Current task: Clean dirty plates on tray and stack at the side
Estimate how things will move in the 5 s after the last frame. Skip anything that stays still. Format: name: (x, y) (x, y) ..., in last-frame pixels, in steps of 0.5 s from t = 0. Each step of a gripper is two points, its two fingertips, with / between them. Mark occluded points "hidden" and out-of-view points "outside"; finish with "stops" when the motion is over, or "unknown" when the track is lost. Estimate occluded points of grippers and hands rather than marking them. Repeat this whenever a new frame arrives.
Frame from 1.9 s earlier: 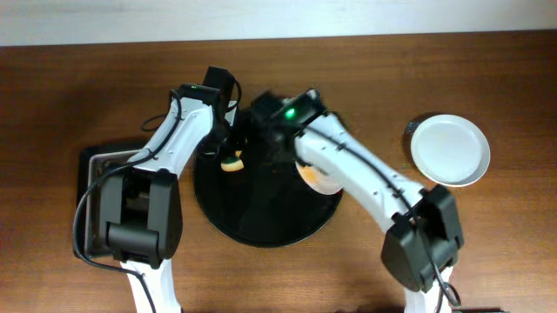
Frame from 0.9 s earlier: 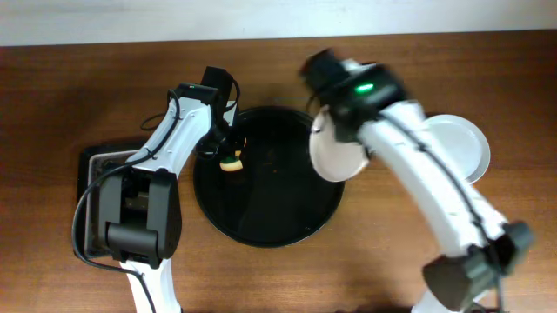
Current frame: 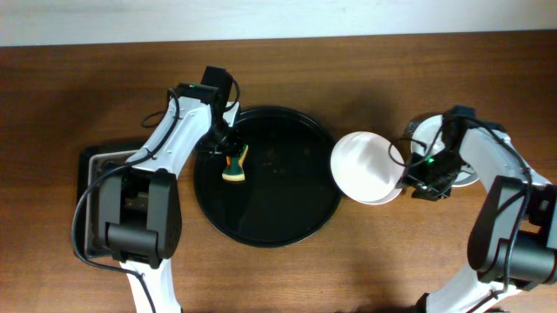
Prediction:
white plate: (367, 168) (374, 150) (437, 150) (451, 150) stops
green and yellow sponge: (235, 162) (235, 162) (235, 162) (235, 162) (235, 162) (225, 176) (138, 203) (134, 202) (131, 200) (149, 189) (152, 187)
rectangular metal pan: (119, 199) (119, 199) (119, 199) (119, 199) (119, 199) (119, 199) (119, 198) (117, 195) (116, 192) (133, 185) (137, 183)
robot's left gripper: (228, 155)/(240, 155) (216, 129)/(239, 131) (215, 131)/(239, 133) (175, 119)/(202, 120) (189, 135)/(224, 138) (232, 168)/(233, 168) (121, 193)/(146, 187) (142, 203)/(142, 203) (123, 193)/(126, 192) (129, 182)/(153, 176) (66, 174)/(126, 162)
robot's right gripper: (395, 188)/(409, 196) (413, 165)/(413, 165) (467, 169)/(480, 180) (382, 141)/(401, 142) (393, 169)/(425, 162) (381, 165)/(409, 161) (381, 164)/(409, 161) (381, 163)/(409, 160) (381, 161)/(409, 159) (381, 160)/(409, 157) (392, 165)/(427, 156)

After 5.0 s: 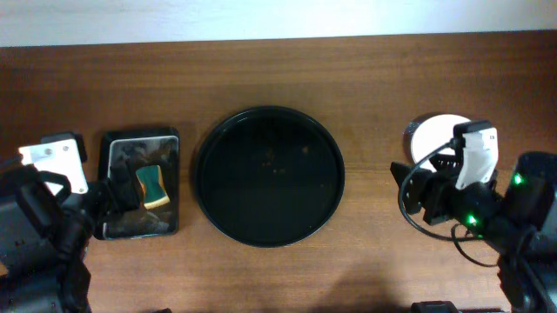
robot's left gripper: (66, 174)/(126, 162) (71, 180)/(131, 169) (71, 181)/(131, 169) (71, 181)/(131, 169) (88, 177)/(148, 171) (133, 201)/(181, 199) stops
robot's right gripper: (392, 165)/(427, 156) (393, 194)/(444, 165) (375, 210)/(419, 192) (379, 198)/(424, 185) stops

